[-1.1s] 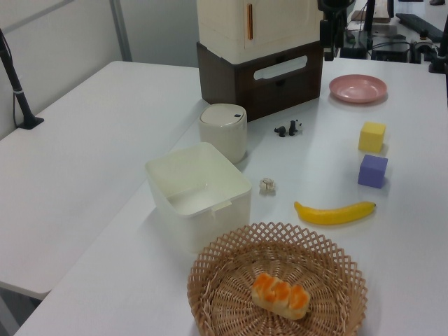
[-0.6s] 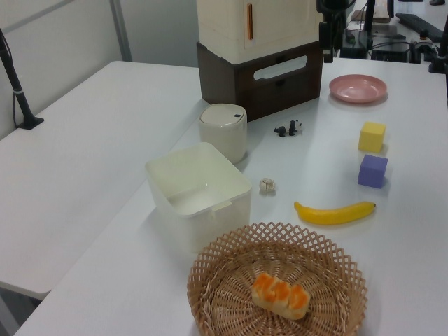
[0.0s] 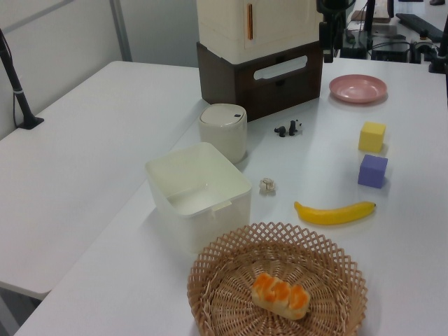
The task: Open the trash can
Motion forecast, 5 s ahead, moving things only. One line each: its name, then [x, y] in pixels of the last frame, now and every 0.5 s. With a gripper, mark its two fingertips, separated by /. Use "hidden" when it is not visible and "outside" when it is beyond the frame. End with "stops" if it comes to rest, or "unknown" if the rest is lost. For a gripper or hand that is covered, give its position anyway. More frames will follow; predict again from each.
gripper: [339, 50]/[329, 63] [338, 51]/[330, 63] [335, 56]/[330, 70] [334, 58]/[328, 72] [325, 70]/[321, 85] [306, 76]/[304, 86] [261, 84]/[261, 84] [230, 105]/[230, 105] [229, 114]/[229, 114] [234, 98]/[234, 99] [301, 62]/[294, 71]

